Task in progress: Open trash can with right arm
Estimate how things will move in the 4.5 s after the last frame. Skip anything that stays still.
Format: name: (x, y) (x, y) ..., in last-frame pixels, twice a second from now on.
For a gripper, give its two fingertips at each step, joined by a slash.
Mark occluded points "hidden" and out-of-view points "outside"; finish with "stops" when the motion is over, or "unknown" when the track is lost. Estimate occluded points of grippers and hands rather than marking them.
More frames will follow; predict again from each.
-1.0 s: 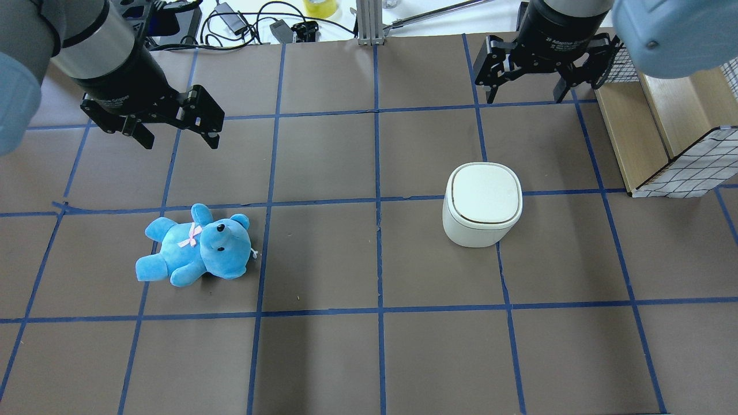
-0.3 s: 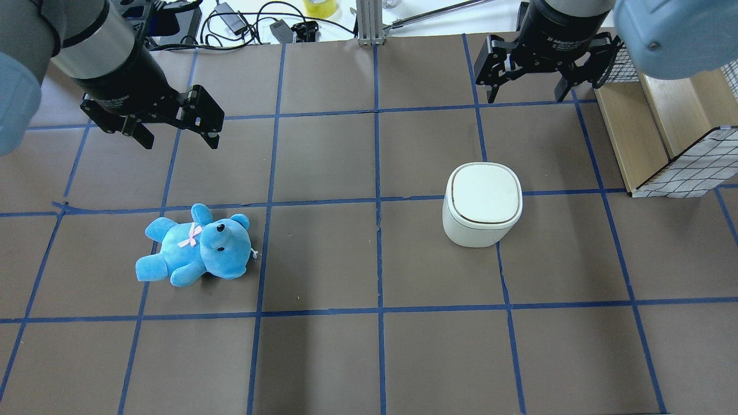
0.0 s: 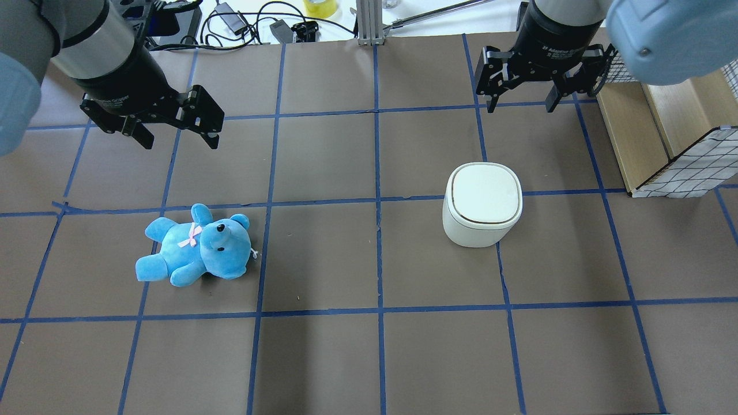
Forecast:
robot's right gripper: (492, 106)/(549, 105) (503, 159)/(527, 159) (511, 194)/(511, 194) (509, 201)/(510, 201) (509, 197)/(510, 197) (507, 199)/(507, 199) (508, 189)/(512, 189) (497, 125)/(551, 124) (503, 107)/(565, 106) (506, 111)/(570, 108)

